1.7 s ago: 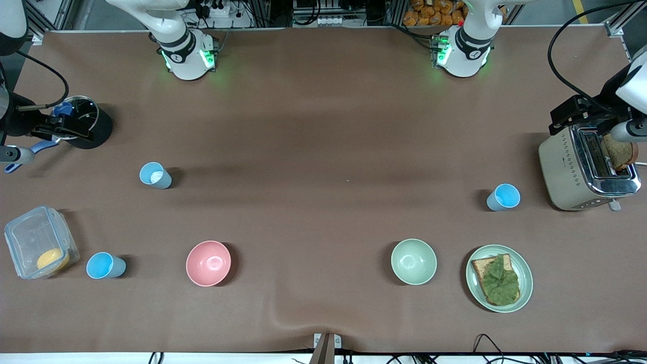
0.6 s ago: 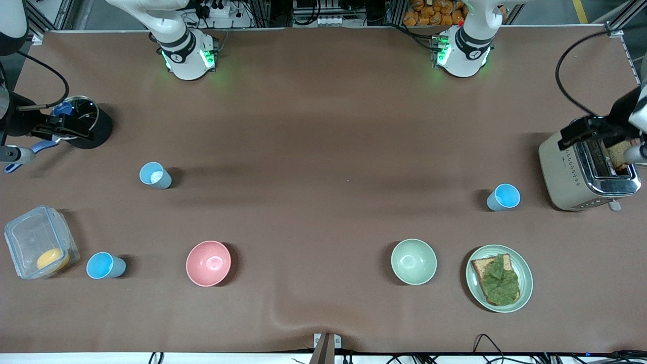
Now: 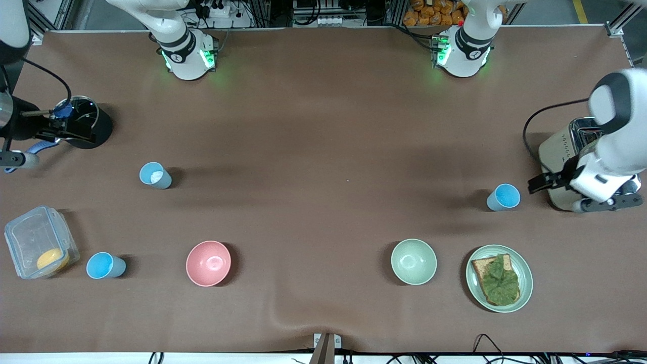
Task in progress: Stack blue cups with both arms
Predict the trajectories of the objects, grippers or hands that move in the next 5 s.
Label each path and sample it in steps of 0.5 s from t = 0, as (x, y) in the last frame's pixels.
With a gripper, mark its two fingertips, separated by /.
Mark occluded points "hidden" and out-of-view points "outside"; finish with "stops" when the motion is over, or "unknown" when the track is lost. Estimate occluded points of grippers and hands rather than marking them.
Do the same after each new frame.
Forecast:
pale blue cup: (155, 175) (155, 175) (155, 175) (155, 175) (154, 174) (153, 173) (154, 172) (181, 174) (258, 169) (282, 172) (300, 176)
bright blue cup: (503, 197) (503, 197) (503, 197) (504, 198) (505, 207) (506, 214) (501, 215) (490, 214) (479, 213) (466, 214) (452, 214)
robot's left gripper: (532, 192)/(564, 188) (511, 195)/(538, 190) (506, 194)/(528, 191) (514, 197)/(519, 195) (524, 206)/(524, 206) (522, 212)/(522, 212) (515, 213)/(516, 212) (504, 211)/(505, 211) (495, 212)/(496, 211) (488, 213)/(488, 213) (470, 214)/(471, 214)
robot's right gripper: (57, 139)/(95, 139) (72, 159)/(104, 162) (106, 174)/(134, 175) (117, 174)/(143, 173) (122, 175)/(147, 174) (139, 172)/(142, 172) (143, 170)/(144, 170) (164, 171)/(165, 171) (248, 164)/(249, 164) (301, 169)/(302, 170) (311, 171)/(312, 171)

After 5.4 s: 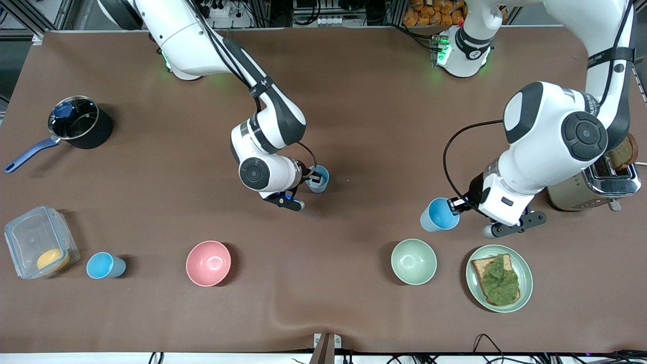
bright blue cup: (440, 214) (434, 213) (396, 199) (373, 189) (349, 180) (337, 177) (327, 177) (318, 176) stops
robot's left gripper: (454, 212)/(455, 211) (450, 210)/(451, 210) (408, 195)/(409, 194) (374, 182)/(375, 182) (357, 173)/(358, 173) (359, 166)/(359, 166) (344, 162)/(344, 162) (327, 166)/(328, 166) (325, 167)/(326, 167) (323, 181)/(340, 172) (411, 211)/(440, 194)
robot's right gripper: (307, 171)/(314, 173) (299, 171)/(324, 178) (253, 176)/(280, 184) (191, 181)/(221, 187) (122, 181)/(155, 185) (64, 152)/(102, 157) (34, 148)/(73, 152) (34, 150)/(74, 153) (43, 151)/(82, 154) stops

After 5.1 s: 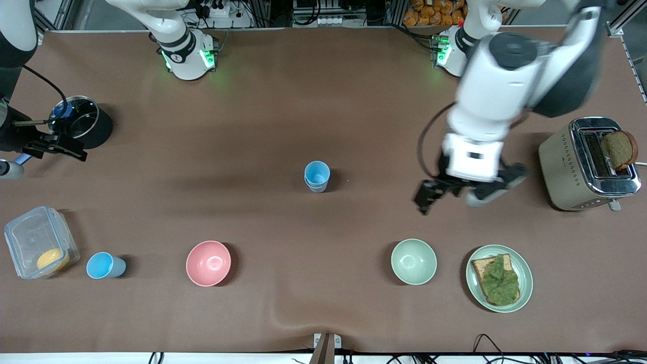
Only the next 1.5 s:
robot's left gripper: (422, 212)/(451, 195) (494, 202)/(527, 190) (547, 150)/(584, 141) (556, 141)/(596, 135)

